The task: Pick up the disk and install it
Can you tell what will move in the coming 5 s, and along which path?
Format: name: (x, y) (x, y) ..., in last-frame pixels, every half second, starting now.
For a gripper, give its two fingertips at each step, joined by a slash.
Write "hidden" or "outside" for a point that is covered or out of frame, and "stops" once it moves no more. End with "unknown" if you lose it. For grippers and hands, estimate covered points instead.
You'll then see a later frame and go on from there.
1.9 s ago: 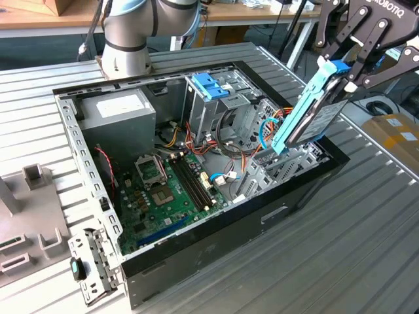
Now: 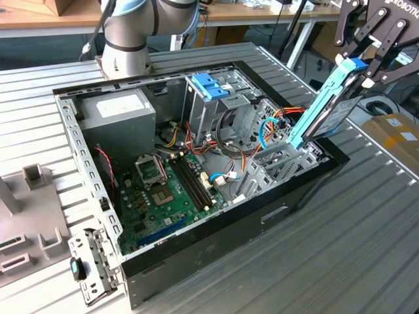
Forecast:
hard disk in blue caddy: (334, 103) (337, 102) (341, 101) (345, 99) (348, 99) (351, 98) (354, 97) (355, 96) (355, 96) (353, 97) (351, 98)
gripper: (336, 82)/(350, 94) (339, 81)/(353, 93) (342, 80)/(356, 92) (346, 79)/(360, 91) (351, 78)/(364, 89) (353, 77)/(367, 88) (356, 76)/(370, 87) stops

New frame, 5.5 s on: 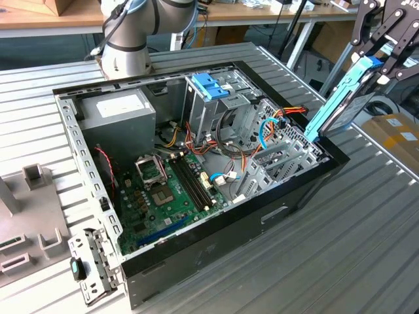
hard disk in blue caddy: (349, 99) (347, 100) (345, 101) (344, 102) (343, 103) (342, 104) (340, 106) (336, 107) (331, 110) (327, 112) (322, 112)
gripper: (352, 78)/(365, 90) (348, 80)/(362, 92) (347, 81)/(360, 93) (346, 82)/(359, 94) (345, 83)/(358, 94) (344, 84)/(357, 95) (342, 85)/(355, 97) (339, 87)/(352, 99) (332, 90)/(345, 102) (328, 92)/(341, 104) (324, 94)/(336, 106)

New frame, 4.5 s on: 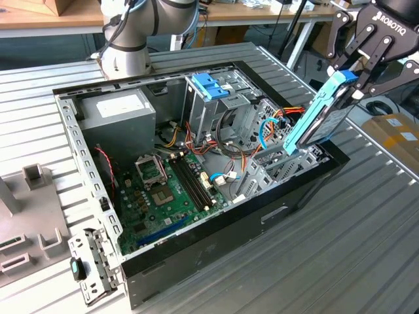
hard disk in blue caddy: (327, 112) (322, 112) (317, 111) (311, 111) (306, 112) (302, 111) (298, 111) (296, 113) (295, 115) (293, 118) (292, 121)
gripper: (328, 92)/(341, 104) (324, 94)/(336, 106) (318, 92)/(331, 104) (313, 92)/(325, 104) (307, 93)/(319, 105) (302, 92)/(314, 104) (298, 92)/(310, 104) (296, 95)/(308, 107) (294, 98)/(306, 110) (293, 101)/(304, 113) (292, 103)/(303, 115)

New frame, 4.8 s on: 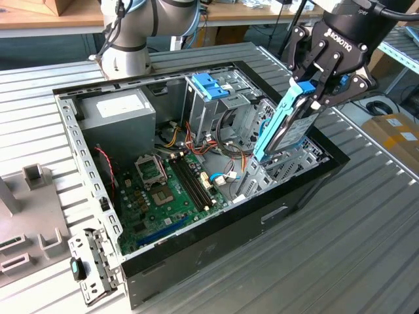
gripper: (292, 102)/(303, 114) (291, 105)/(302, 117) (291, 106)/(302, 118) (291, 107)/(302, 119) (292, 106)/(303, 118) (293, 107)/(304, 118) (293, 108)/(304, 119) (292, 109)/(304, 120) (291, 111)/(302, 123) stops

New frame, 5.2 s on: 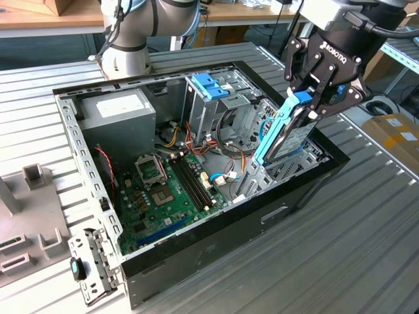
gripper: (291, 112)/(302, 124) (290, 113)/(302, 124) (290, 113)/(301, 125) (289, 114)/(300, 126) (289, 115)/(300, 127) (288, 116)/(299, 128) (288, 117)/(299, 128) stops

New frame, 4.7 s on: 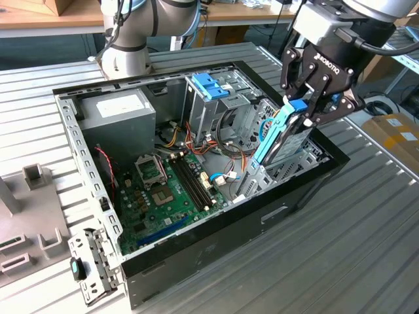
hard disk in blue caddy: (287, 135) (286, 136) (286, 137) (285, 138) (285, 139) (284, 140) (284, 141) (283, 142) stops
gripper: (287, 119)/(298, 130) (286, 120)/(297, 131) (286, 121)/(296, 132) (285, 122)/(296, 133) (285, 123)/(295, 134) (284, 124)/(294, 136) (284, 125)/(294, 136) stops

